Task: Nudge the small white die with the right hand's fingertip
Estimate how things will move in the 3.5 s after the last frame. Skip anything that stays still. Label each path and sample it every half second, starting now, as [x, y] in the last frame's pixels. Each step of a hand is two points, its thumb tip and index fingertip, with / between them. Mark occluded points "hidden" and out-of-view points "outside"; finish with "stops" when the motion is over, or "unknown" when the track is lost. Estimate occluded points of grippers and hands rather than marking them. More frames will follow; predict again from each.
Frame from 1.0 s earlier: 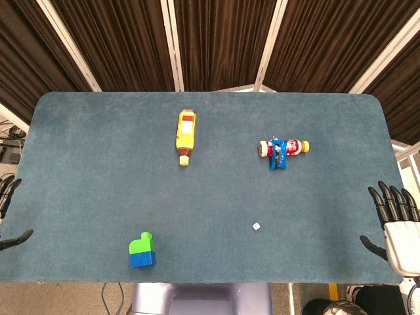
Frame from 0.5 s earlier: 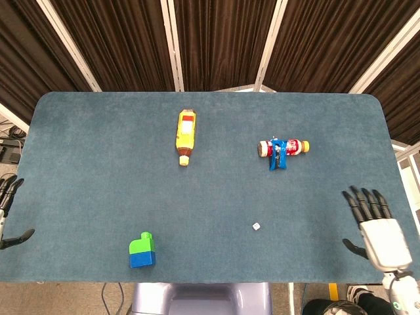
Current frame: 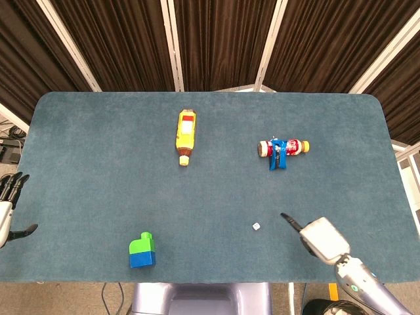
small white die: [256, 226] [256, 226] [256, 226] [256, 226] [259, 224] [266, 223] stops
right robot hand: [301, 238]/[282, 214] [287, 240]/[266, 221] [282, 242]/[259, 225] [278, 243]/[255, 227] [282, 241]/[260, 224] [294, 240]/[273, 221] [305, 238]/[287, 212] [325, 237]/[320, 190]

